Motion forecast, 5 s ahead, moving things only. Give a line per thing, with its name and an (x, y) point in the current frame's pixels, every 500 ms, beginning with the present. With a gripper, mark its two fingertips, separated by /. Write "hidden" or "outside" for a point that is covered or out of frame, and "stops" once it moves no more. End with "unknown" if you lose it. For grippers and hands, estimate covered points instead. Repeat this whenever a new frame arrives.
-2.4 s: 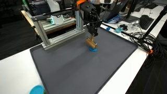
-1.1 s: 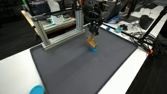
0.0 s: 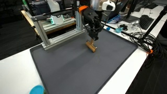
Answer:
wooden roller: (91, 44) (93, 42) (93, 43) (92, 44) (92, 44) (92, 44) (93, 44) (94, 44) (95, 43) (97, 42) (99, 41)
gripper: (95, 36)/(92, 33) (95, 33)/(92, 30) (96, 32)/(92, 29) (95, 34)/(91, 32) (95, 34)/(92, 32) (96, 34)/(92, 32) (96, 35)/(93, 32) (97, 35)/(93, 32) (97, 35)/(93, 32) (99, 35)/(96, 32) (102, 30)/(98, 28)

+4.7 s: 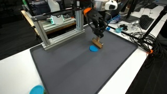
wooden roller: (98, 42) (99, 40) (93, 44) (92, 45) (88, 46) (92, 40) (93, 24) (90, 23) (86, 22) (83, 21) (79, 19)
gripper: (100, 33)/(96, 31) (102, 30)/(98, 28) (96, 34)/(93, 31) (96, 35)/(93, 32) (93, 37)/(90, 34) (98, 30)/(95, 27) (96, 6)/(95, 5) (93, 8)/(93, 7) (88, 7)/(90, 7) outside outside

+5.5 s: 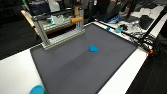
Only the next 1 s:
wooden roller: (76, 17) (74, 18) (71, 19)
gripper: (74, 1)/(78, 1) (71, 3)/(75, 3) (69, 5)/(73, 4)

